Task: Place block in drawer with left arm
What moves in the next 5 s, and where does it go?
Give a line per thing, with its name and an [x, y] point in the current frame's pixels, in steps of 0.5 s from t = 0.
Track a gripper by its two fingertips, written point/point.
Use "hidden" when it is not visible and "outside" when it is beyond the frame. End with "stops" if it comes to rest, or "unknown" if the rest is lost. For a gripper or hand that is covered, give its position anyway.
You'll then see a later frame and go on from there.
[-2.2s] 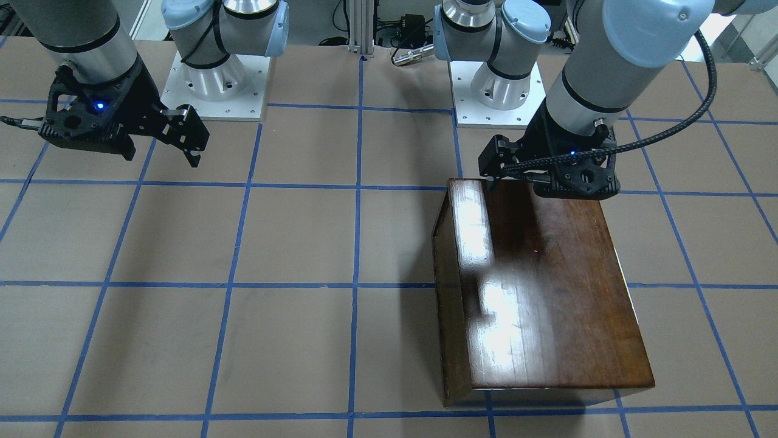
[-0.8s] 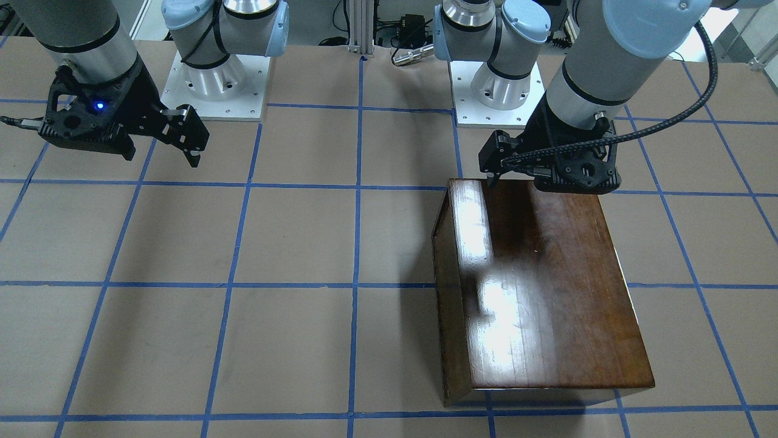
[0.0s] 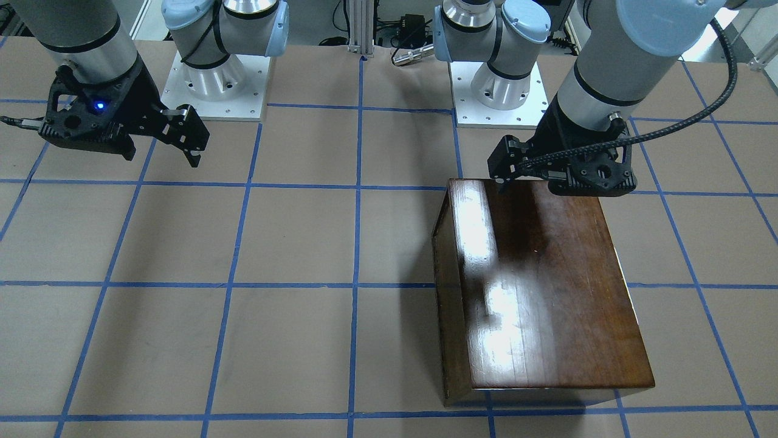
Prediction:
robot's left gripper: [557, 190]/[501, 189] [604, 207]/[549, 208] [699, 223]/[650, 221] [718, 260]/[675, 251] [694, 289]/[656, 279] [668, 295]/[634, 286] [650, 295]/[619, 287] [644, 298]/[614, 290] [645, 301]/[615, 293] [655, 306]/[623, 298] [663, 305]/[629, 297]

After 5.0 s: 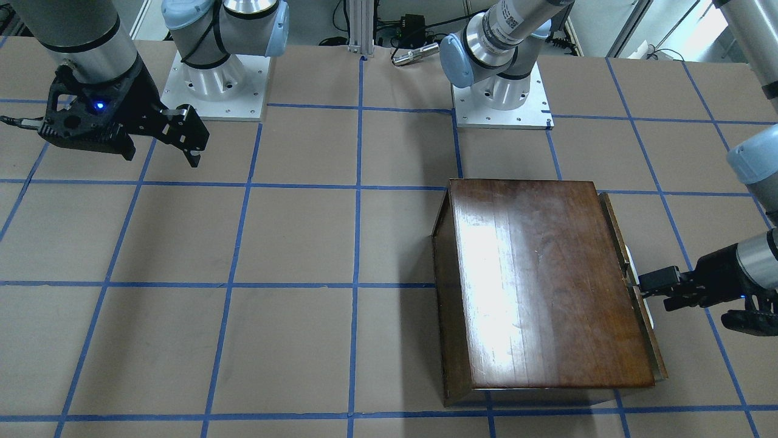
wooden drawer: [573, 290] [578, 290] [583, 290] [592, 290] [603, 290] [612, 290] [621, 291] [630, 292] [638, 292] stops
robot's left gripper: [663, 305]/[629, 297] [670, 306]/[635, 298] [678, 311]/[641, 300] [684, 313]/[647, 300] [696, 311]/[657, 296] [710, 312]/[670, 296] [728, 320]/[685, 302] [735, 324]/[692, 305] [750, 327]/[704, 307] outside/[739, 295] outside

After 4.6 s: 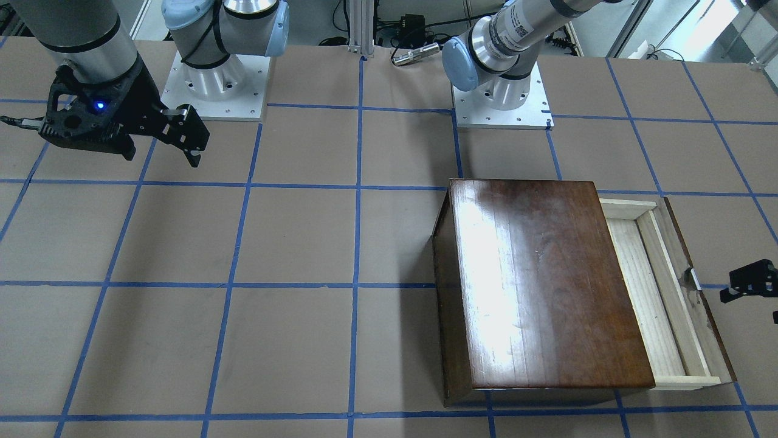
robot's left gripper: outside/[747, 294] outside outside outside outside outside outside outside outside outside [722, 289]/[692, 288]

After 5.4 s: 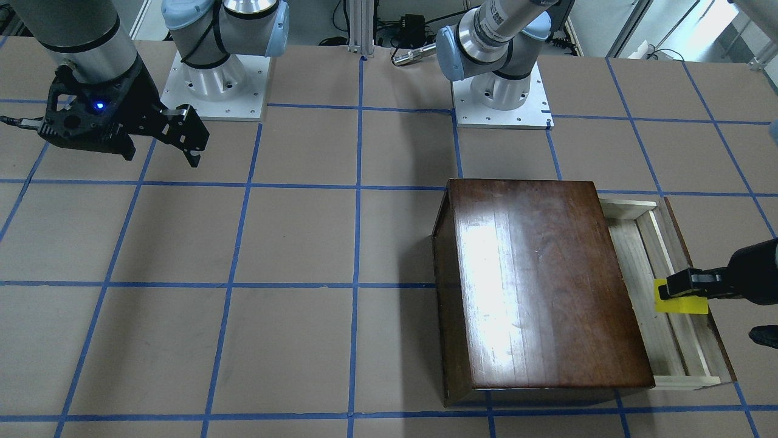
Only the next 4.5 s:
yellow block: [680, 297] [662, 303] [652, 302] [646, 301] stops
robot's left gripper: [692, 294]/[664, 292] [671, 303]/[644, 301] [658, 303]/[631, 301] [679, 299]/[633, 296] [692, 274]/[639, 270] [671, 244]/[608, 240] [571, 220]/[511, 221] [541, 197]/[483, 196] [548, 189]/[491, 187] [553, 190]/[497, 188]

